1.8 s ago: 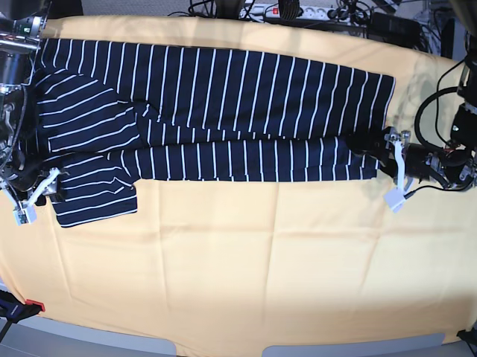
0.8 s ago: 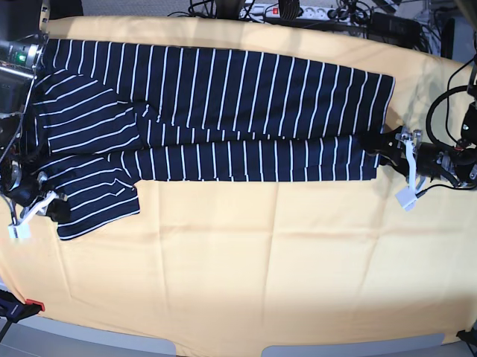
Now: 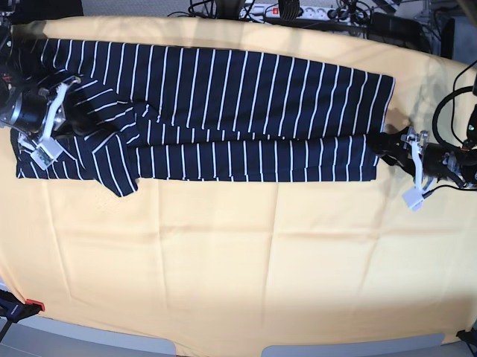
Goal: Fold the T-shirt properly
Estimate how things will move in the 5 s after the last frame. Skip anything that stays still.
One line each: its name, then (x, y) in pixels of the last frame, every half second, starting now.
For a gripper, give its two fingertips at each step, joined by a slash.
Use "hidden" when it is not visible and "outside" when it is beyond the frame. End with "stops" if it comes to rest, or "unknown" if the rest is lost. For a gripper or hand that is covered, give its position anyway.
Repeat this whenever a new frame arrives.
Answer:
robot's left gripper: (380, 156)/(369, 146) (391, 167)/(380, 157) (402, 179)/(390, 168) (425, 185)/(413, 175) (474, 207)/(461, 197) (466, 198)/(453, 192) (422, 167)/(410, 163) (379, 144)/(368, 137) (398, 151)/(387, 144) (411, 129)/(400, 126) (377, 131)/(368, 129)
robot's right gripper: (94, 133)/(92, 134) (78, 100)/(77, 102) (65, 93)/(63, 95) (62, 88)/(53, 96) (74, 98)/(58, 120) (65, 118)/(64, 118) (75, 117)/(75, 117) (74, 132)/(73, 132) stops

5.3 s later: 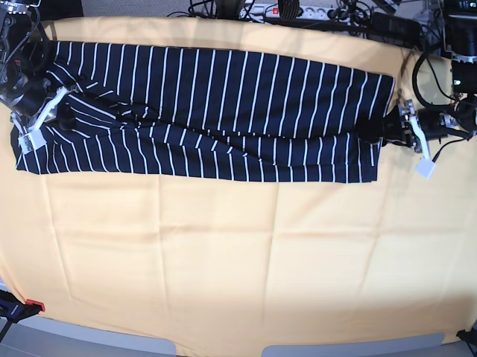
navy striped T-shirt: (196, 114) (196, 115) (195, 116) (194, 116) (173, 114) (154, 113) (143, 112) (139, 112) stops
robot's left gripper: (365, 129)/(356, 127) (345, 127)/(342, 126) (351, 149)/(349, 148) (346, 150)/(345, 149) (294, 128)/(293, 125) (239, 145)/(238, 143) (180, 137)/(179, 134) (155, 132)/(145, 111) (183, 151)/(182, 151) (147, 94)/(146, 94) (126, 112)/(126, 111)

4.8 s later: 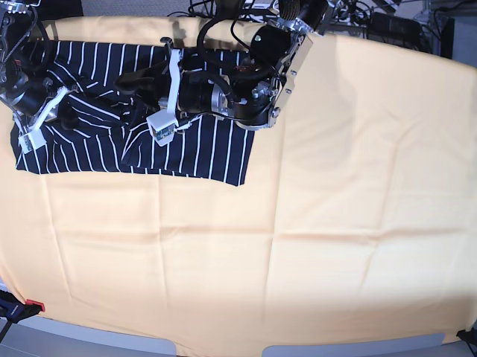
robot's left gripper: (115, 85)/(115, 85) (186, 154)/(185, 154) (127, 94)/(126, 94) (174, 155)/(174, 155) (151, 99)/(151, 99) (119, 85)/(119, 84) (171, 101)/(171, 100) (135, 88)/(135, 87) (193, 124)/(193, 123) (204, 121)/(204, 120) (204, 120)/(204, 120)
robot's right gripper: (78, 131)/(77, 131) (78, 131)/(77, 131) (78, 131)/(77, 131) (80, 139)/(80, 140) (78, 157)/(77, 158) (78, 157)/(77, 157) (78, 155)/(77, 155) (78, 155)/(77, 155) (69, 182)/(65, 183) (15, 141)/outside (26, 104)/(15, 99)

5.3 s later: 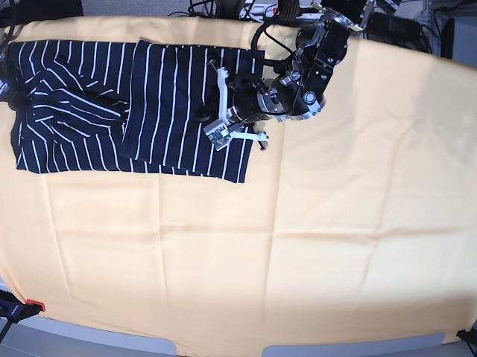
navy striped T-shirt: (136, 109) (136, 109) (136, 108) (132, 110) (124, 113) (116, 116) (126, 117) (143, 115) (160, 115) (172, 110) (174, 108)
robot's left gripper: (204, 119)/(203, 119) (204, 119)/(204, 119) (204, 120)/(204, 119) (207, 125)/(207, 125) (241, 162)/(240, 162) (251, 159)/(251, 159) (250, 155)/(250, 154) (255, 152)/(255, 151) (279, 162)/(279, 161) (292, 167)/(292, 166) (253, 132)/(253, 131)
robot's right gripper: (26, 109)/(16, 103) (51, 112)/(45, 106) (52, 109)/(47, 105) (36, 104)/(35, 104) outside (40, 148)/(38, 149) (80, 134)/(77, 136) (151, 128)/(148, 131) (223, 104)/(200, 132) (152, 139)/(121, 160) (123, 154)/(121, 155)

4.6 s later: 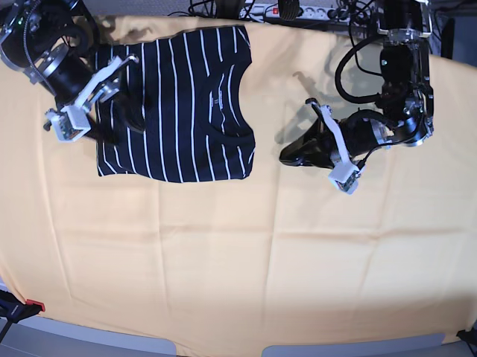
navy striped T-shirt: (174, 108) (174, 108) (174, 108) (172, 108) (168, 112) (171, 119) (168, 117) (173, 112) (180, 112) stops
robot's left gripper: (284, 161)/(284, 161) (239, 118)/(239, 117) (201, 51)/(201, 51) (207, 57)/(207, 56) (219, 135)/(219, 135) (219, 163)/(219, 162) (221, 121)/(221, 120) (232, 99)/(232, 98) (273, 73)/(273, 72) (241, 52)/(241, 51) (228, 72)/(227, 72)
robot's right gripper: (144, 131)/(124, 145) (124, 158)/(123, 159) (126, 177)/(125, 178) (127, 165)/(126, 166) (120, 128)/(120, 129) (79, 149)/(78, 150) (93, 151)/(92, 152) (93, 151)/(92, 152) (89, 153)/(88, 154) (86, 143)/(85, 144) (95, 135)/(94, 136)

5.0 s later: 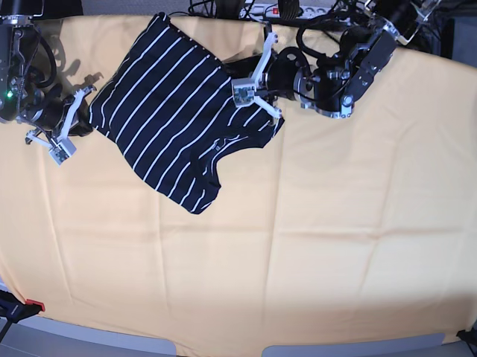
navy striped T-shirt: (180, 112) (175, 134) (169, 156) (168, 155) (168, 154) (167, 151) stops
robot's left gripper: (228, 72)/(227, 72) (229, 121)/(229, 121) (223, 189)/(223, 189) (248, 194)/(248, 194) (212, 150)/(212, 150) (213, 134)/(212, 134) (230, 133)/(230, 132) (285, 77)/(285, 77) outside outside outside
robot's right gripper: (95, 135)/(94, 136) (103, 125)/(102, 125) (131, 100)/(130, 100) (94, 117)/(93, 117) (152, 109)/(151, 110) (118, 102)/(117, 102) (86, 122)/(85, 122) (77, 69)/(76, 70) outside outside outside

